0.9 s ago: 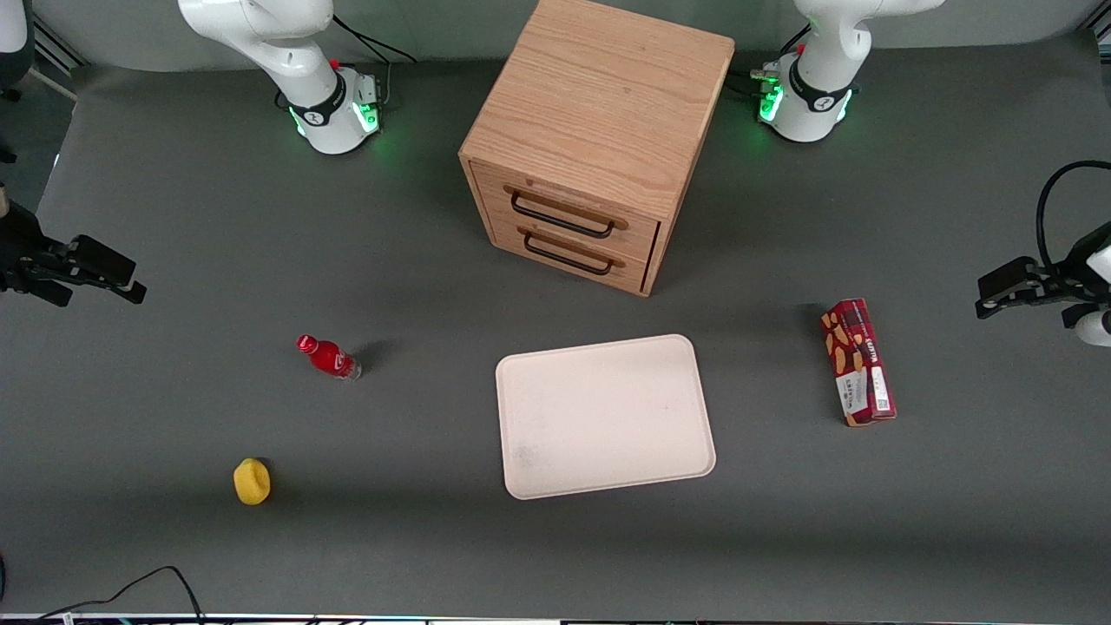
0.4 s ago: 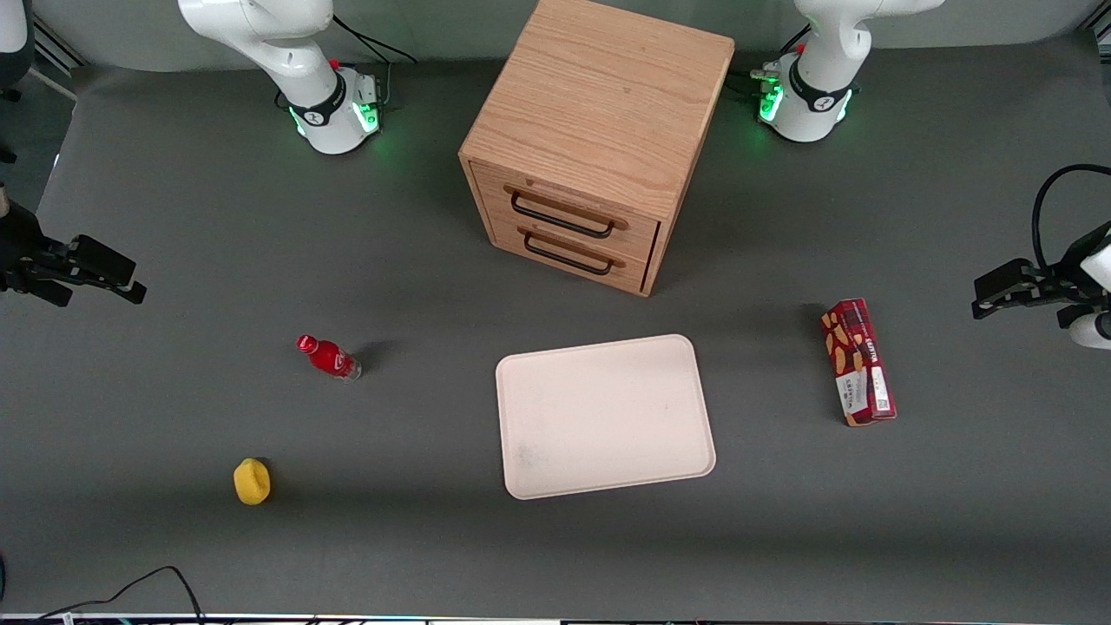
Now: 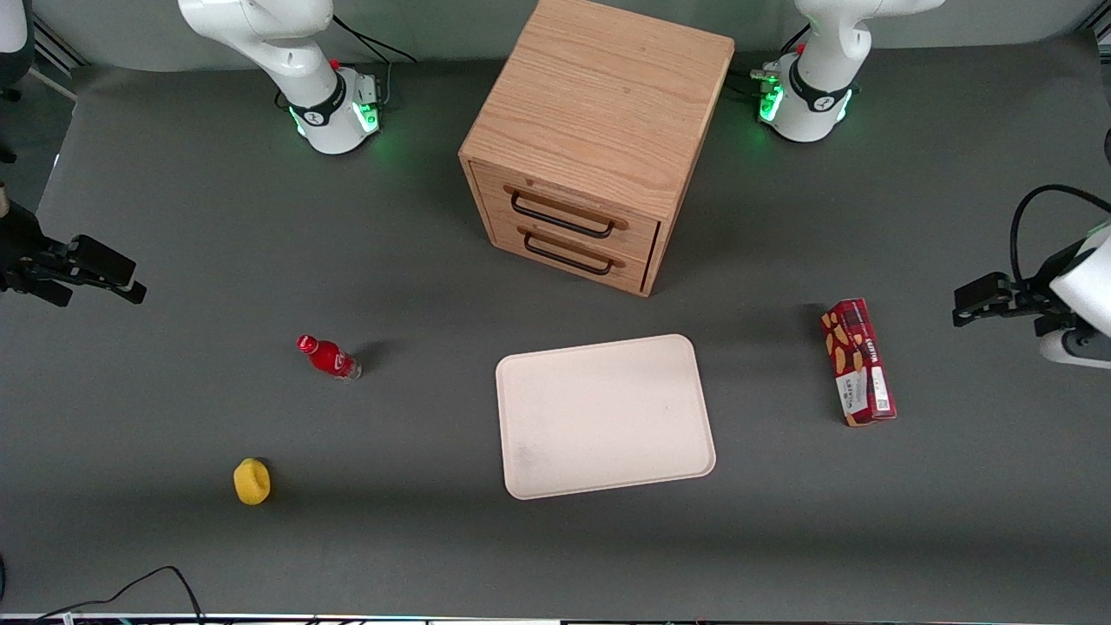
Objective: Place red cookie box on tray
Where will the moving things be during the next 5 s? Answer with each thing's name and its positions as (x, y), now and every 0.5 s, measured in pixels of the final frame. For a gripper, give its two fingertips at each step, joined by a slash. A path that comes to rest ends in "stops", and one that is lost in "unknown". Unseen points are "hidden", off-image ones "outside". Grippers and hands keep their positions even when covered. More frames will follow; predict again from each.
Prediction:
red cookie box: (858, 361) (858, 361) (851, 364) (844, 366) (790, 374) (732, 383) (681, 391) stops
gripper: (958, 319)/(1034, 328) (882, 372)/(940, 376) (845, 384)/(893, 384) (850, 386)/(863, 386) (817, 395)/(824, 394) (677, 400)/(684, 399) (675, 412)/(682, 412) (685, 420)/(719, 416) (785, 394)/(847, 381) (928, 323)/(1006, 318) (978, 272)/(1059, 273)

